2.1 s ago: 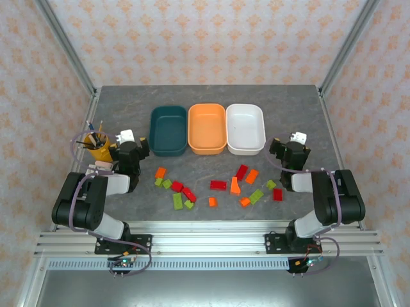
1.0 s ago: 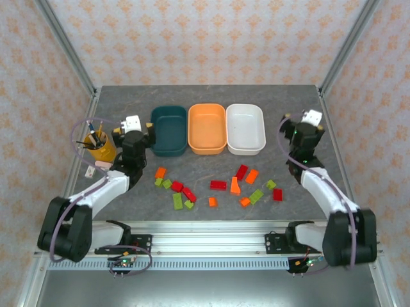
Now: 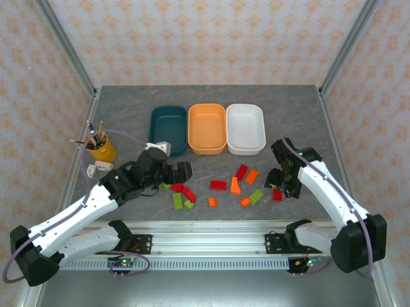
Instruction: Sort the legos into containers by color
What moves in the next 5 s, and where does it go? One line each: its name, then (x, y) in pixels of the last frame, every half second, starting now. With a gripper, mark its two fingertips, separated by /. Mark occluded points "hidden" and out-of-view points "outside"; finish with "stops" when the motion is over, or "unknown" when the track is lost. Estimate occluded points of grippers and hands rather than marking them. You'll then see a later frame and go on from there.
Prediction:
small red brick: (277, 194) (277, 194) (276, 194) (270, 183) (261, 167) (254, 151) (247, 136) (245, 132) stops
robot's left gripper: (166, 169)/(188, 167) (171, 176)/(193, 176) (171, 177)/(193, 176) (171, 177)/(192, 175) (173, 149)/(195, 142) (168, 136)/(189, 126) (164, 142)/(186, 132) (148, 155)/(171, 147) (141, 169)/(163, 168) (152, 172)/(167, 173) (159, 173)/(167, 174)
robot's right gripper: (271, 188)/(288, 194) (271, 190)/(285, 198) (272, 193)/(284, 199) (271, 191)/(277, 194) (251, 140)/(257, 143) (241, 132)/(248, 135) (238, 123)/(250, 127) (233, 113)/(248, 117) (210, 178)/(223, 176) (202, 177)/(215, 175) (201, 175)/(214, 173)

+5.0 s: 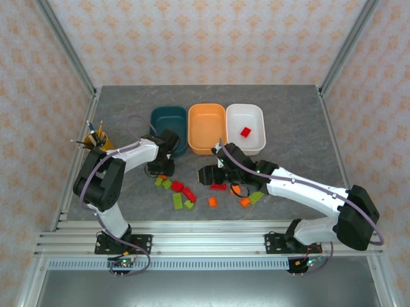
orange brick: (163, 173) (159, 162) (161, 131) (167, 132) (169, 133) (168, 133) (168, 133) (168, 133) hidden hidden (168, 133)
small green brick: hidden hidden (273, 182) (273, 182) (273, 182) (273, 182) (273, 182) (269, 179) (254, 164) (212, 137) (209, 135)
robot's left gripper: (159, 173)/(167, 174) (156, 161)/(164, 161) (157, 131)/(164, 130) (164, 131)/(171, 130) (161, 132)/(176, 130) (174, 130)/(194, 126) (175, 162)/(194, 157) (178, 163)/(196, 157) (171, 153)/(190, 146) (156, 140)/(174, 128) (150, 147)/(169, 136)
robot's right gripper: (201, 175)/(214, 173) (201, 161)/(215, 160) (214, 130)/(230, 135) (215, 132)/(234, 141) (240, 138)/(259, 149) (267, 175)/(282, 190) (267, 180)/(277, 190) (268, 181)/(275, 186) (250, 155)/(256, 158) (208, 135)/(215, 136) (203, 135)/(216, 136)

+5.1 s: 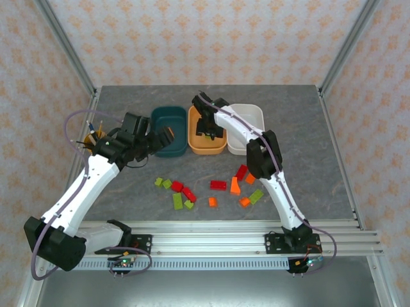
small green brick: (159, 182) (159, 182) (159, 182) (159, 183) (158, 183) (171, 158) (196, 139) (200, 143) stops
robot's left gripper: (149, 149)/(168, 137) (142, 161)/(161, 149) (142, 187)/(157, 174) (152, 189)/(161, 175) (157, 186)/(161, 179) (165, 149)/(171, 144) (196, 138)/(203, 137) (195, 143)/(202, 143) (194, 144)/(206, 144) (186, 123)/(206, 121) (165, 160)/(184, 157)
robot's right gripper: (202, 134)/(216, 135) (209, 106)/(224, 108) (201, 173)/(215, 169) (196, 173)/(210, 168) (196, 174)/(209, 169) (220, 142)/(235, 143) (241, 124)/(255, 131) (244, 132)/(258, 140) (250, 151)/(264, 160) (242, 168)/(252, 173) (238, 170)/(249, 175)

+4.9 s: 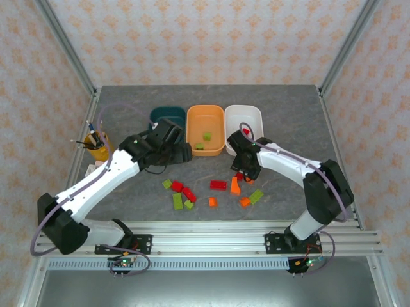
long red brick: (242, 172) (242, 172) (241, 172) (239, 165) (247, 136) (238, 140) (237, 142) stops
robot's left gripper: (168, 156)/(187, 153) (161, 163)/(180, 159) (160, 165)/(179, 160) (159, 168)/(177, 162) (167, 155)/(185, 149) (180, 141)/(198, 134) (174, 146)/(192, 139) (194, 178)/(212, 176) (205, 202)/(220, 202) (210, 203)/(217, 203) (203, 179)/(209, 179)
robot's right gripper: (239, 169)/(249, 174) (238, 170)/(248, 174) (237, 170)/(246, 175) (237, 168)/(243, 171) (245, 132)/(251, 135) (234, 139)/(241, 141) (233, 135)/(245, 137) (228, 166)/(241, 166) (242, 191)/(255, 194) (246, 194)/(258, 197) (241, 189)/(254, 191)

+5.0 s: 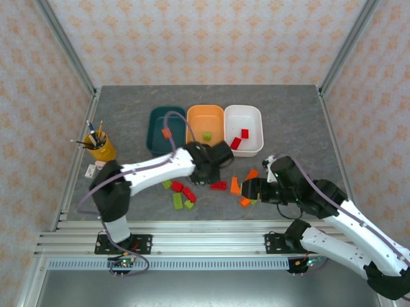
long green brick: (256, 196) (256, 196) (256, 196) (256, 196) (256, 196) (256, 196) (256, 196) (252, 187) (242, 164) (215, 141) (211, 140)
robot's left gripper: (204, 180)/(210, 180) (160, 142)/(165, 141) (157, 145)/(162, 145) (155, 143)/(165, 143) (175, 139)/(192, 138) (190, 174)/(206, 176) (192, 172)/(208, 173) (194, 170)/(210, 171) (184, 160)/(201, 158) (156, 147)/(173, 138) (154, 151)/(170, 141)
robot's right gripper: (242, 189)/(254, 191) (200, 151)/(214, 154) (199, 140)/(213, 145) (210, 139)/(225, 145) (252, 171)/(266, 181) (251, 189)/(262, 200) (252, 193)/(260, 201) (254, 195)/(259, 200) (248, 169)/(254, 173) (209, 135)/(215, 136) (211, 139)/(218, 142)

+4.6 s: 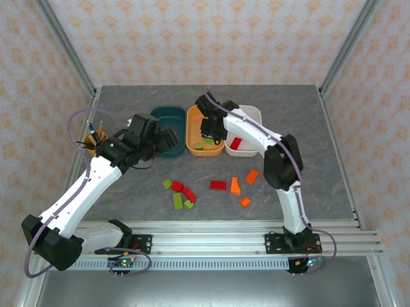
long red brick: (218, 185) (218, 185) (218, 185) (218, 185) (218, 185) (219, 185) (228, 166) (240, 135) (236, 126) stops
robot's left gripper: (156, 148)/(172, 138) (154, 151)/(170, 142) (155, 152)/(171, 143) (155, 175)/(171, 168) (153, 191)/(168, 182) (153, 191)/(167, 182) (154, 188)/(168, 178) (170, 164)/(185, 156) (179, 148)/(195, 140) (195, 149)/(212, 145) (221, 173)/(240, 175)
robot's right gripper: (208, 135)/(214, 137) (209, 138)/(217, 142) (201, 124)/(213, 129) (207, 154)/(222, 150) (213, 190)/(225, 177) (214, 188)/(222, 179) (216, 176)/(222, 172) (241, 126)/(247, 127) (233, 124)/(240, 126) (237, 117)/(249, 120) (261, 165)/(278, 174)

